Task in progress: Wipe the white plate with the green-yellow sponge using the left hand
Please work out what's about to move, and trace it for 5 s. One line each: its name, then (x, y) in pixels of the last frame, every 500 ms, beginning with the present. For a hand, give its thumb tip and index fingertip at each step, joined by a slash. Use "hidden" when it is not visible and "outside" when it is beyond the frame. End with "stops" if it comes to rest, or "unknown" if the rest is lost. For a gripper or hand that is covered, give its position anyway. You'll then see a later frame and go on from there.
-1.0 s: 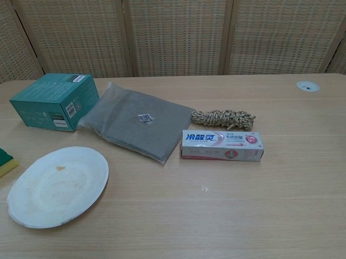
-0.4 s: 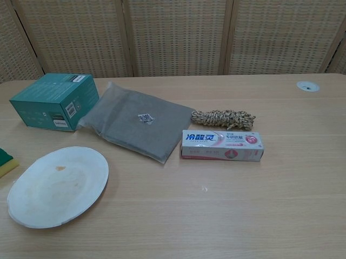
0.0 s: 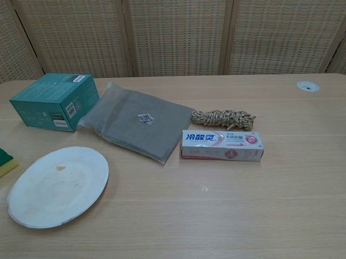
green-yellow sponge: (1, 164) (1, 164) (2, 165) (6, 147) (52, 151) (57, 161) (59, 170) (53, 151) (57, 168) (59, 167) (59, 149)
left robot hand: outside (0, 176)/(5, 150) (0, 174)/(8, 151) (0, 159)/(14, 133) (47, 163)/(62, 133) (55, 170)/(67, 142) (59, 180)/(69, 153) (52, 160)/(61, 132) (56, 177)/(66, 150) (57, 176)/(69, 149) (52, 162)/(69, 133)

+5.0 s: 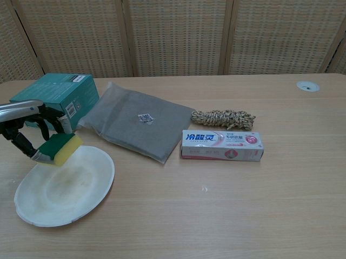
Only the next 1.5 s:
green-yellow sponge: (59, 149) (69, 171) (71, 160) (28, 132)
left robot hand: (52, 162)/(69, 133) (63, 186)/(82, 159) (65, 175)/(83, 148) (22, 146)/(38, 120)

